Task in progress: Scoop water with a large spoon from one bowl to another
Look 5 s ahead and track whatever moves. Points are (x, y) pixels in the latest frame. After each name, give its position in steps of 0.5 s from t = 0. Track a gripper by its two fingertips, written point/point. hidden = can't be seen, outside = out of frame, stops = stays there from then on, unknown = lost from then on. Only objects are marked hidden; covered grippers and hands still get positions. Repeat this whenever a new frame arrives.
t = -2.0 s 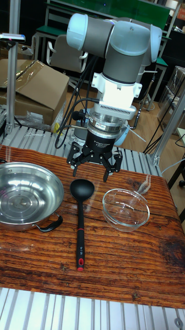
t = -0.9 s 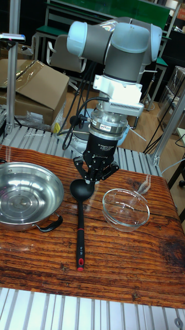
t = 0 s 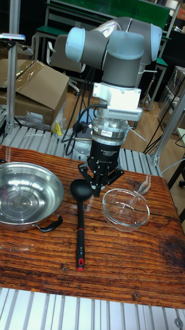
black two-finger gripper: (95, 197)/(98, 197) (95, 199)/(97, 199) (94, 201)/(97, 201) (93, 201)/(96, 202) (94, 202)/(96, 202) (94, 202)/(97, 202) (92, 199)/(95, 200) (90, 197)/(92, 197) (87, 195)/(89, 196) (84, 201)/(86, 202) (81, 212)/(84, 213)

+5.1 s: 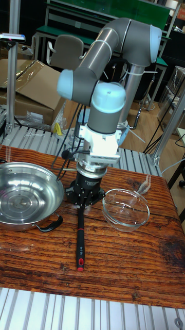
black two-finger gripper: (80, 214)/(83, 215) (74, 218)/(89, 218) (75, 220)/(84, 220) (76, 222)/(79, 222) (76, 218)/(79, 219) (79, 219)/(81, 220) (79, 222)/(81, 222) (76, 222)/(86, 223) (74, 223)/(90, 224) (74, 229)/(89, 229) (73, 231)/(86, 232)

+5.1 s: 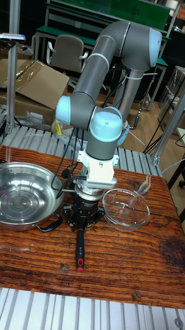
black ladle with red accents: (81, 222) (80, 222) (82, 221) (85, 219) (88, 217) (89, 213) (88, 208) (89, 208) (90, 207) (91, 201) (93, 194)
black two-finger gripper: (73, 231)/(86, 232) (74, 232)/(84, 232) (77, 231)/(86, 232) (81, 229)/(90, 230) (83, 226)/(92, 226) (84, 223)/(94, 222) (84, 218)/(94, 217) (85, 219)/(95, 217) (86, 218)/(95, 216) (88, 212)/(97, 209) (91, 205)/(99, 202)

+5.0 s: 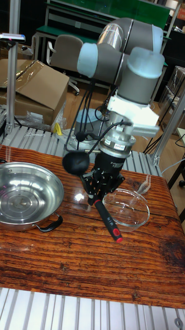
black ladle with red accents: (93, 194) (89, 195) (84, 197) (79, 200) (74, 202) (70, 206) (67, 209) (65, 208) (64, 207) stops
black two-finger gripper: (91, 205)/(99, 202) (88, 206)/(95, 201) (86, 209)/(91, 203) (82, 211)/(87, 205) (78, 214)/(83, 208) (76, 217)/(79, 210) (73, 220)/(76, 213) (71, 219)/(75, 212) (69, 218)/(73, 211) (68, 217)/(72, 211) (68, 217)/(72, 210)

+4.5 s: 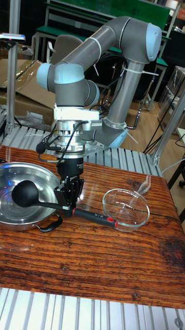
black ladle with red accents: (62, 206) (63, 206) (62, 207) (62, 209) (68, 214) (69, 215) (70, 215) (71, 215) (71, 215) stops
black two-finger gripper: (68, 217)/(72, 211) (68, 217)/(72, 210) (71, 218)/(76, 212) (73, 220)/(79, 214) (73, 221)/(81, 215) (76, 224)/(84, 217) (79, 227)/(88, 218) (82, 230)/(91, 221) (83, 237)/(91, 227) (81, 237)/(89, 229) (80, 236)/(86, 228)

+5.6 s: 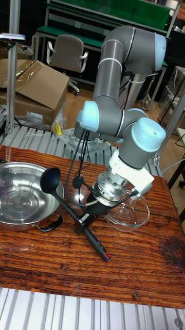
black ladle with red accents: (73, 214) (75, 209) (78, 204) (80, 198) (81, 195) (81, 195) (81, 195) (80, 196) (78, 195) (77, 192) (77, 190)
black two-finger gripper: (77, 235)/(84, 227) (79, 229)/(85, 222) (84, 223)/(89, 216) (88, 217)/(93, 210) (90, 214)/(94, 206) (91, 212)/(95, 205) (91, 210)/(95, 203) (90, 210)/(94, 203) (88, 209)/(92, 202) (87, 207)/(92, 200) (86, 205)/(91, 199)

